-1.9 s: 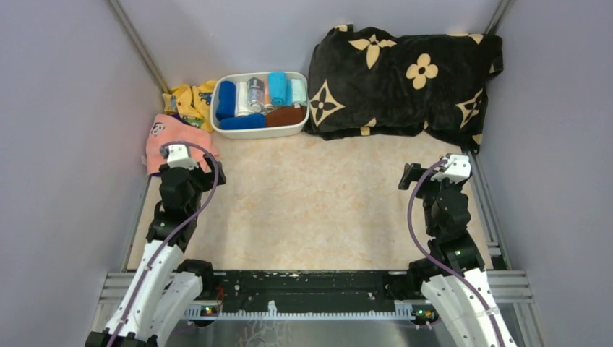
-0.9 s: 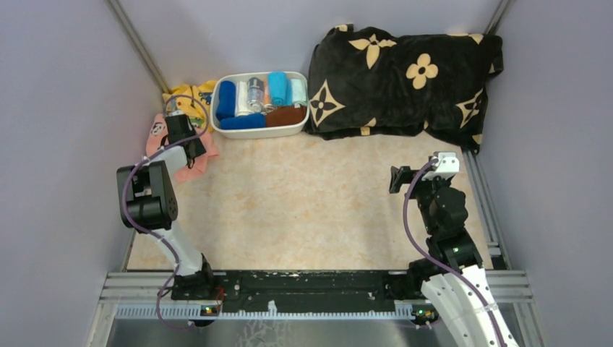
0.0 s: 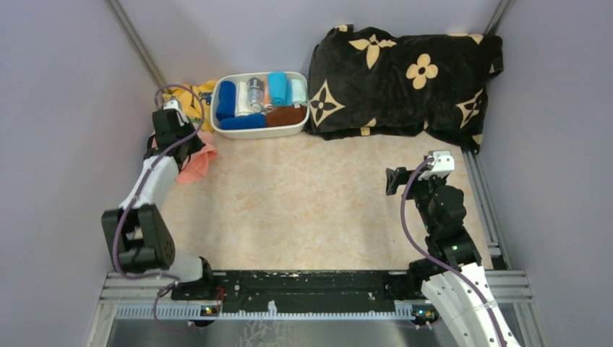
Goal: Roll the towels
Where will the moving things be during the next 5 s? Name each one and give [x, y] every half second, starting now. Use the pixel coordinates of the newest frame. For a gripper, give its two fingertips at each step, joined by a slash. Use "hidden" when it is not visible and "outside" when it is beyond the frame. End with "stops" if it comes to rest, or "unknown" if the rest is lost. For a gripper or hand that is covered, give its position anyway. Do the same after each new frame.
pink panda towel: [187, 154] [263, 161] [330, 176] [360, 190] [359, 190] [358, 193] [354, 199] [329, 197] [297, 195] [293, 195] [291, 195]
robot's left gripper: [202, 141]/[202, 141] [262, 137]/[262, 137] [276, 155]/[287, 157] [337, 197]/[349, 206] [353, 215]/[360, 222] [343, 212]/[343, 212] [309, 194]/[309, 194] [286, 175]/[286, 175] [251, 160]/[251, 160] [247, 166]/[247, 166] [244, 167]/[244, 167]
robot's right gripper: [388, 168]/[419, 166] [388, 168]/[418, 166] [382, 171]/[411, 168] [384, 186]/[412, 191] [399, 186]/[424, 197] [390, 190]/[413, 198] [385, 196]/[405, 203] [363, 216]/[376, 217] [336, 219]/[346, 214] [318, 224]/[323, 218] [319, 224]/[324, 219]

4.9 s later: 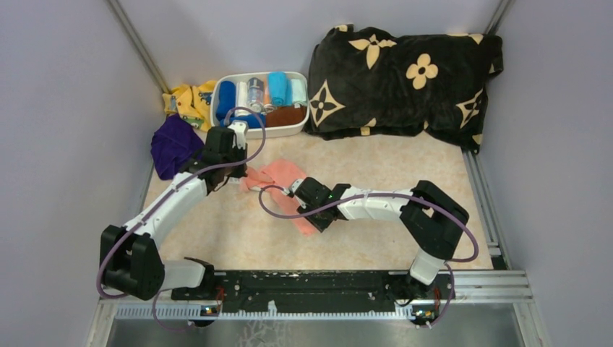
pink panda towel: [291, 195] [293, 195] [294, 195] [296, 195] [297, 181] [296, 160] [289, 168] [300, 189] [308, 177] [308, 181] [307, 189]
robot's left gripper: [244, 167]/[244, 167] [241, 166]/[241, 166] [239, 166]/[239, 166] [240, 167]/[240, 167] [236, 164]/[236, 164] [208, 119]/[208, 119] [191, 135]/[191, 135] [235, 151]/[235, 151] [241, 139]/[241, 139] [238, 151]/[238, 151] [236, 179]/[236, 179]
robot's right gripper: [319, 225]/[323, 219] [327, 222]/[327, 221] [331, 219]/[332, 216] [336, 219]/[339, 216] [345, 202]/[345, 202] [384, 140]/[385, 140] [386, 159]/[386, 159] [385, 159]/[386, 158] [382, 143]/[382, 143] [384, 159]/[385, 159] [382, 186]/[382, 186]

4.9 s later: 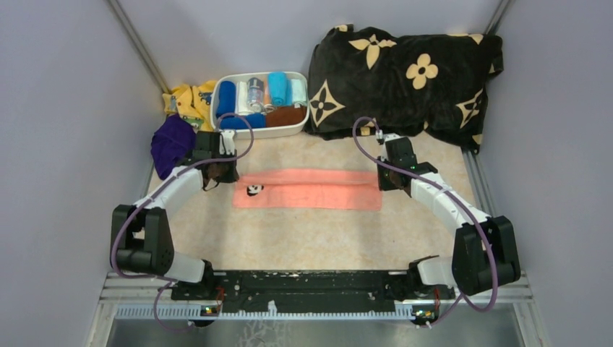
robot's left gripper: [236, 177]/[236, 177] [235, 183]/[235, 183] [234, 194]/[239, 193] [225, 198]/[238, 191] [234, 214]/[240, 207] [237, 211]/[242, 202] [236, 208]/[238, 204] [230, 203]/[230, 203] [225, 210]/[231, 203] [235, 182]/[239, 179] [244, 189]/[248, 186]
robot's right gripper: [382, 184]/[382, 184] [382, 193]/[383, 193] [377, 204]/[382, 204] [372, 194]/[385, 196] [369, 193]/[381, 196] [361, 191]/[372, 194] [362, 199]/[372, 202] [363, 201]/[373, 204] [364, 199]/[375, 203] [362, 175]/[369, 177] [369, 175]/[375, 177]

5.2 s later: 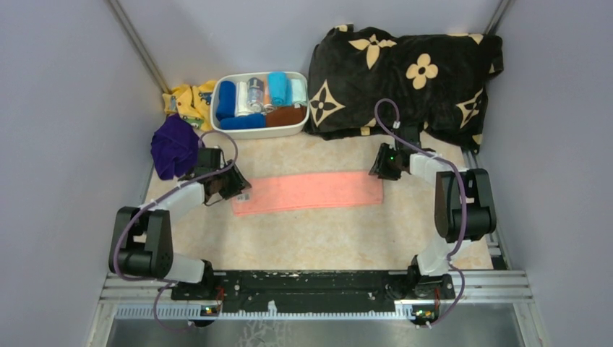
pink panda towel: [307, 192] [307, 192] [307, 192] [335, 189] [343, 189] [332, 190] [321, 191] stops
robot's left gripper: [241, 191]/[250, 185] [222, 179]/[238, 175] [213, 181]/[231, 178] [218, 181]/[236, 179] [249, 190]/[263, 187] [269, 195]/[279, 190] [280, 200]/[284, 198] [284, 201]/[285, 201] [283, 201]/[285, 200] [264, 198]/[274, 195] [293, 190]/[300, 189]
robot's right gripper: [371, 173]/[379, 176] [381, 181]/[392, 183] [376, 188]/[384, 188] [391, 186]/[392, 186] [410, 167]/[411, 167] [333, 182]/[333, 182] [301, 190]/[302, 190] [291, 186]/[291, 186] [283, 191]/[287, 191] [325, 177]/[335, 179] [338, 185]/[344, 188]

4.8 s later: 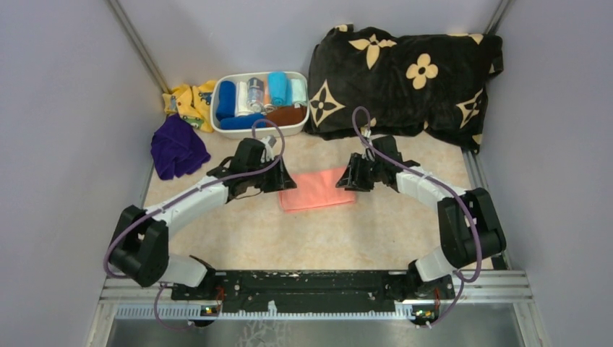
pink panda towel: [318, 191] [318, 190] [318, 191] [316, 190] [313, 190] [312, 192] [312, 191] [310, 189] [309, 187] stops
robot's left gripper: [286, 186]/[294, 185] [289, 201]/[294, 198] [289, 183]/[295, 179] [289, 185]/[295, 181] [284, 156]/[296, 153] [270, 186]/[284, 182] [295, 169]/[304, 167] [287, 162]/[299, 161] [302, 203]/[308, 203] [286, 188]/[299, 187] [254, 199]/[268, 189]
robot's right gripper: [337, 185]/[345, 187] [351, 189]/[355, 193] [343, 163]/[347, 166] [341, 173]/[344, 177] [324, 210]/[330, 211] [333, 195]/[343, 194] [325, 218]/[332, 217] [316, 209]/[325, 206] [314, 214]/[320, 210] [309, 220]/[318, 212] [292, 218]/[300, 207]

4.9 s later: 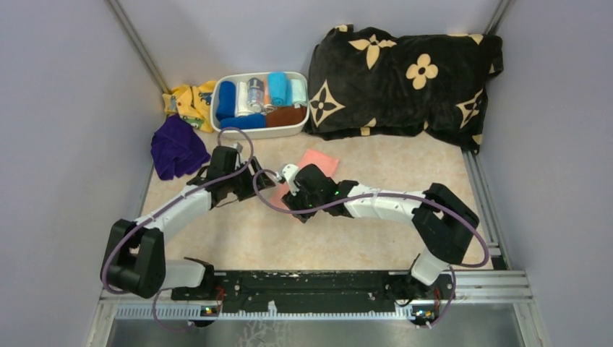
pink panda towel: [306, 183] [306, 183] [303, 184] [303, 185] [304, 186] [305, 187] [306, 185] [306, 185] [293, 195] [294, 198] [295, 200]
robot's left gripper: [260, 192]/[275, 184] [252, 207]/[265, 195] [259, 209]/[269, 196] [269, 204]/[277, 195] [281, 192]/[285, 187] [282, 194]/[284, 191] [280, 194]/[282, 191] [279, 194]/[282, 191] [267, 198]/[276, 187] [262, 213]/[271, 200] [274, 209]/[277, 205]
robot's right gripper: [293, 214]/[302, 203] [295, 216]/[298, 212] [294, 210]/[295, 210] [294, 211]/[294, 211] [297, 211]/[298, 211] [299, 201]/[305, 198] [293, 217]/[298, 210] [297, 214]/[302, 205] [291, 215]/[291, 213] [289, 219]/[290, 219] [290, 221]/[292, 221]

